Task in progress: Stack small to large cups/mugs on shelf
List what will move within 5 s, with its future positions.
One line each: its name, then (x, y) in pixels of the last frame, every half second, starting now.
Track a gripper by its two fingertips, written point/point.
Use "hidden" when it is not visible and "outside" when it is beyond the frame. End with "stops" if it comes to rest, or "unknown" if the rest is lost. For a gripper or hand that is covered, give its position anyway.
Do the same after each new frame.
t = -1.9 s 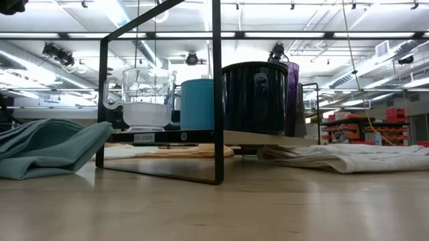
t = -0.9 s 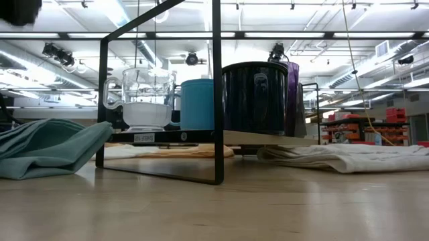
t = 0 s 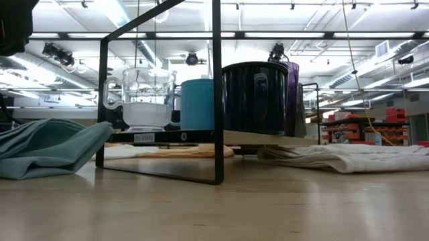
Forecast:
clear glass mug: hidden hidden (11, 13) (33, 3) (80, 1) (133, 2) (155, 30) (158, 77) (160, 124) (161, 133) (161, 133)
clear glass mug: (145, 100) (145, 100) (145, 100) (145, 100) (145, 100) (145, 100) (148, 100) (153, 100) (158, 100) stops

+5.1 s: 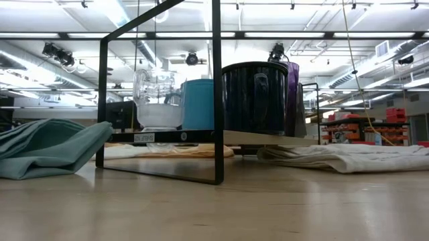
robot's left gripper: outside outside (165, 17)/(170, 11) (171, 84)/(178, 79) (164, 102)/(170, 103) (161, 111)/(167, 109) (160, 119)/(165, 117) (157, 128)/(161, 127) (156, 128)/(160, 127) (158, 127)/(162, 127) (168, 126)/(171, 125)

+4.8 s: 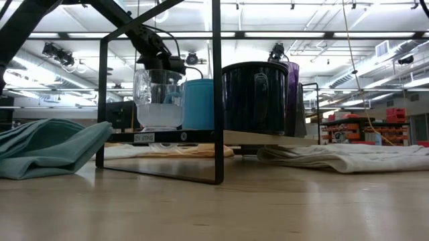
robot's left gripper: (167, 127)/(171, 126) (166, 132)/(170, 131) (167, 136)/(171, 135) (164, 136)/(168, 136) (173, 129)/(178, 130) (201, 33)/(203, 27) outside outside outside outside outside
robot's right gripper: outside outside outside outside outside outside (215, 13)/(214, 20) (190, 34)/(190, 40) (183, 71)/(184, 75) (175, 85)/(178, 87) (177, 100)/(181, 103)

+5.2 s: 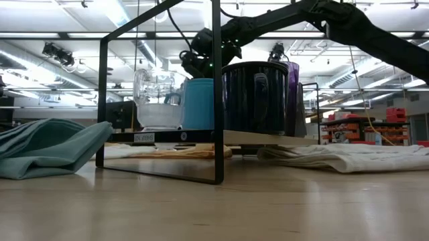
clear glass mug: (166, 129) (166, 129) (166, 129) (166, 129) (166, 129) (166, 129) (166, 128) (163, 115) (161, 79) (166, 33) (176, 3)
robot's right gripper: (180, 103)/(183, 105) (178, 118)/(184, 120) (176, 117)/(182, 118) (177, 118)/(184, 120) (171, 127)/(178, 129) (173, 125)/(177, 127) (174, 125)/(174, 126) (174, 122)/(175, 122) (181, 98)/(181, 98) (198, 40)/(198, 41) outside

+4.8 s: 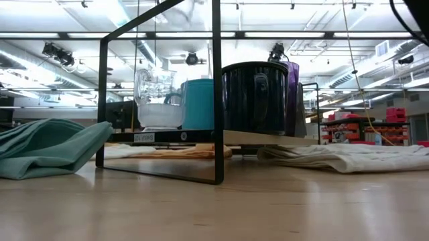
clear glass mug: (169, 5) (187, 0) (194, 9) (198, 19) (199, 37) (200, 56) (203, 73) (204, 83) (203, 87) (202, 91) (202, 91)
robot's right gripper: outside outside outside outside (227, 6)/(228, 8) (232, 36)/(233, 38) (234, 55)/(236, 56) (229, 50)/(237, 57) (238, 29)/(248, 42) outside outside

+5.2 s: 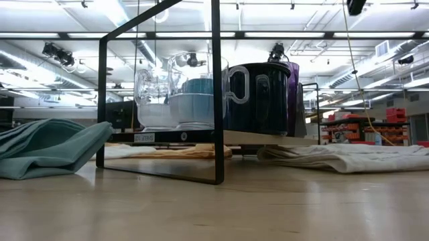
robot's right gripper: outside outside outside outside (338, 14)/(336, 16) (338, 29)/(338, 29) (337, 48)/(337, 48) (336, 58)/(335, 58) stops

